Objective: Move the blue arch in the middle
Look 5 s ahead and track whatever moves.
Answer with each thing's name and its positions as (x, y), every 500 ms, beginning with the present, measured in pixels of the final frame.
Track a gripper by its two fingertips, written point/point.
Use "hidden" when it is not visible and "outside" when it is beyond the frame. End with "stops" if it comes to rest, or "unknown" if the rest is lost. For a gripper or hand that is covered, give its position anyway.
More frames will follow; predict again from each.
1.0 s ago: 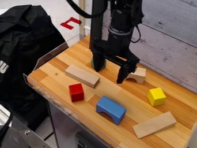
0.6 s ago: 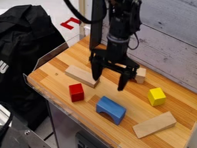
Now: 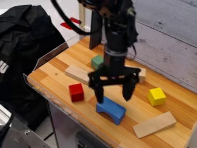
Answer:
blue arch block: (111, 110) (111, 110) (111, 110) (111, 110) (111, 110) (111, 110) (111, 110) (112, 110) (113, 103) (129, 94) (133, 88)
black robot gripper: (101, 103)/(127, 100) (115, 105)/(136, 99) (117, 109)/(136, 100) (116, 106)/(132, 96) (111, 108)/(126, 96) (106, 113)/(120, 100) (106, 116)/(119, 103) (105, 116)/(117, 105) (106, 108)/(116, 99) (122, 101)/(132, 91) (127, 95)/(136, 84)

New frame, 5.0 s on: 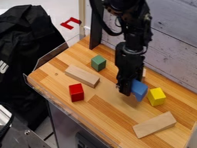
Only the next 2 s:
blue arch block: (133, 88) (121, 93) (118, 95) (120, 95) (120, 95)
black robot gripper: (127, 95)/(136, 84) (114, 100)/(123, 90) (112, 101)/(121, 91) (113, 96)/(124, 86) (111, 88)/(125, 79)

